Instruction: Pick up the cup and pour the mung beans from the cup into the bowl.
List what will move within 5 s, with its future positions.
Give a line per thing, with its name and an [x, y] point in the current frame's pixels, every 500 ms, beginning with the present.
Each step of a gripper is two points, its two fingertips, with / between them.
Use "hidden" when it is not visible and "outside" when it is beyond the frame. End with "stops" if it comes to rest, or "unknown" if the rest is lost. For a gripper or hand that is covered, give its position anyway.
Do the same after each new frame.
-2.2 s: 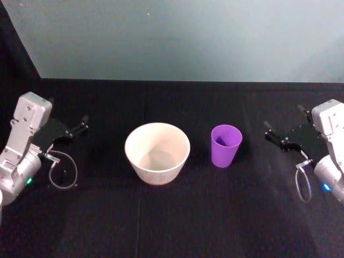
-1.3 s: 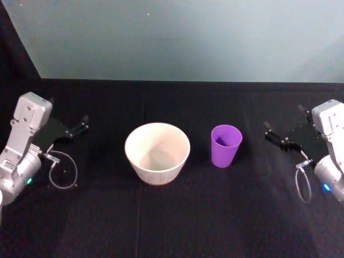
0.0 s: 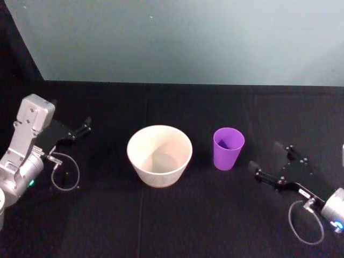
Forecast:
purple cup: [226, 146] [226, 146] [226, 146] [226, 146] [225, 146] [233, 125] [242, 98] [253, 69] [254, 63] stops
robot's right gripper: [245, 162]/[269, 142] [225, 162]/[246, 141] [210, 153]/[232, 133] [208, 151]/[230, 131] [210, 149]/[227, 133] [212, 146]/[228, 132] [227, 98]/[246, 85] [237, 60]/[258, 47] stops

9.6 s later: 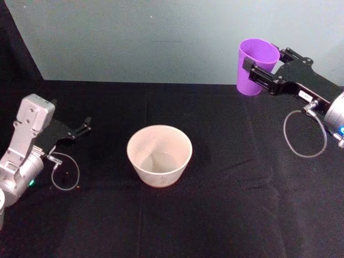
purple cup: [256, 66] [253, 65] [251, 61] [245, 57] [221, 53] [217, 70] [211, 84] [203, 93] [198, 98] [193, 105] [189, 109]
mung beans: hidden hidden hidden hidden hidden hidden [212, 92] [208, 97] [203, 102] [199, 107] [195, 110]
robot's right gripper: [237, 61]/[258, 48] [237, 61]/[258, 48] [237, 61]/[258, 48] [230, 52]/[251, 41] [206, 51]/[225, 38] [200, 74]/[219, 58] [195, 88]/[212, 69] [189, 102]/[203, 78] [185, 108]/[195, 83] [182, 115]/[190, 89] [179, 120]/[184, 95]

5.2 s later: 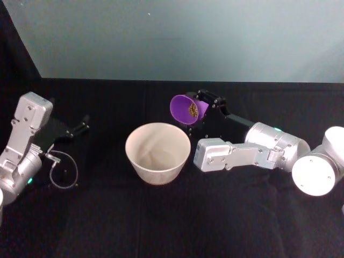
mung beans: [194, 110] [193, 111] [192, 116] [190, 120] [187, 122] [184, 125] [177, 132] [166, 145] [158, 154] [157, 158] [157, 161]
robot's right gripper: [179, 121]/[183, 96] [178, 122]/[181, 98] [179, 126]/[178, 103] [178, 128]/[176, 106] [178, 129]/[175, 108] [179, 128]/[174, 109] [178, 129]/[172, 111] [179, 127]/[173, 110] [178, 126]/[172, 110] [178, 125]/[170, 109] [177, 119]/[169, 106]

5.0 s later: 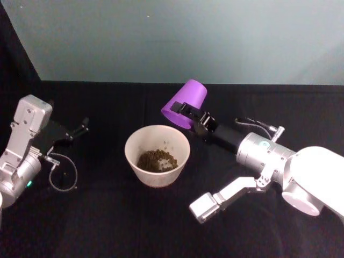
purple cup: [185, 105] [183, 103] [198, 93] [209, 86] [215, 83] [217, 83] [217, 85] [219, 96] [221, 108] [221, 120] [217, 127]
robot's right gripper: [177, 119]/[169, 106] [175, 116]/[166, 105] [185, 107]/[186, 85] [195, 93]/[210, 70] [199, 86]/[216, 70] [199, 86]/[217, 70] [199, 85]/[216, 69] [201, 89]/[217, 76] [209, 106]/[224, 93] [207, 119]/[221, 106] [204, 127]/[218, 113]

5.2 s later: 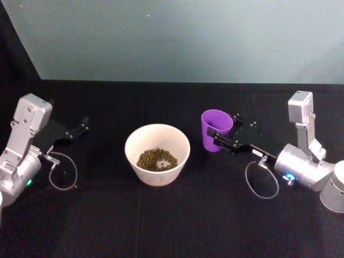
robot's right gripper: [204, 130]/[217, 116] [203, 133]/[216, 119] [202, 134]/[215, 120] [202, 135]/[216, 120] [201, 137]/[219, 118] [205, 124]/[223, 104] [233, 92]/[261, 80] [266, 90]/[300, 83] [256, 99]/[289, 90] [258, 98]/[291, 89] [259, 98]/[291, 89]

